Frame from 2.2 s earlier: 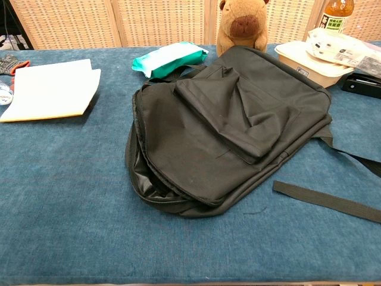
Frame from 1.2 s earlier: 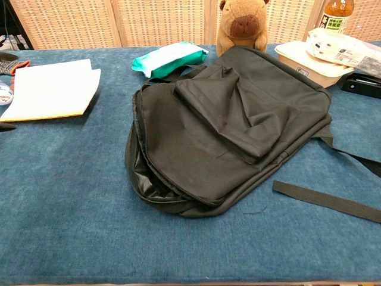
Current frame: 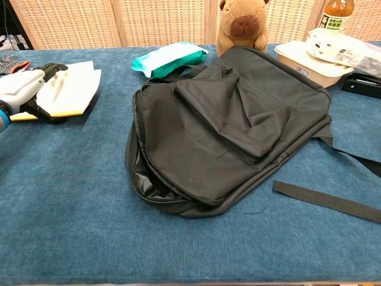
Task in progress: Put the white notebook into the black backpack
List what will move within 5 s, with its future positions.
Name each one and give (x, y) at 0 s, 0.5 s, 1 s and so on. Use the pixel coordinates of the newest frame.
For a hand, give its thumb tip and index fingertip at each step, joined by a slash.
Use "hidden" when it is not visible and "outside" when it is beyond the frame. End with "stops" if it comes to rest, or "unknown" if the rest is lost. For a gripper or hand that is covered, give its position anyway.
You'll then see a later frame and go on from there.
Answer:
white notebook with yellow spine: (54, 91) (53, 87) (54, 84) (50, 76) (40, 59) (47, 35) (57, 14) (53, 4) (44, 2) (37, 1) (33, 1)
left robot hand: (65, 119)/(67, 68) (59, 110)/(60, 79) (46, 100)/(45, 88) (34, 85)/(30, 79) (22, 63)/(18, 54) (29, 37)/(23, 26) (37, 13)/(31, 7) (31, 1)/(26, 0) (25, 0)/(20, 0) outside outside
right robot hand: outside outside outside outside outside (347, 152)/(315, 94) (283, 160)/(264, 106) (231, 155)/(222, 98) (195, 133)/(188, 74) (171, 127)/(147, 64) (162, 148)/(113, 89)

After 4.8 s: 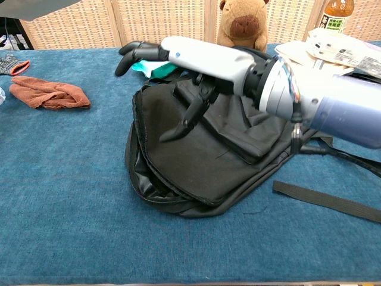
white notebook with yellow spine: (33, 1) (33, 1) (33, 2) (33, 2) (31, 1) (67, 8) (129, 63) (162, 104) (177, 141) (204, 151) (224, 148)
black backpack: (225, 131) (225, 131) (225, 131) (225, 131) (225, 131) (225, 129) (225, 125) (225, 124) (225, 123) stops
left robot hand: outside outside outside outside outside (29, 7)/(29, 0) (80, 61)/(86, 49) (109, 105)/(125, 88) (132, 134)/(146, 123) (171, 141)/(181, 136) (198, 139)/(204, 140)
right robot hand: (160, 140)/(117, 74) (166, 160)/(108, 110) (173, 156)/(128, 132) (174, 152)/(149, 135) (177, 142)/(160, 129) (240, 81)/(213, 69) (253, 57)/(227, 48) (254, 49)/(228, 40) (249, 44)/(225, 34) (235, 38)/(212, 30) (217, 24)/(198, 18)

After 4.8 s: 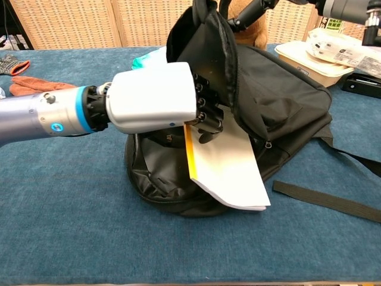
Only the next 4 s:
white notebook with yellow spine: (220, 152) (229, 142) (222, 134) (214, 126) (210, 119) (208, 121) (207, 124) (207, 124) hidden
left robot hand: (194, 141)/(201, 142) (204, 135)/(208, 137) (197, 128)/(200, 130) (191, 120)/(192, 122) (183, 108)/(199, 99) (165, 106)/(196, 71) (104, 80)/(139, 22) (44, 39)/(60, 2) (26, 23)/(35, 0)
right robot hand: (223, 28)/(202, 23) (210, 17)/(192, 12) (215, 14)/(198, 9) (220, 12)/(204, 7) (220, 14)/(205, 9) (225, 29)/(211, 27) (225, 60)/(210, 60) (204, 116)/(161, 62) (215, 86)/(184, 13)

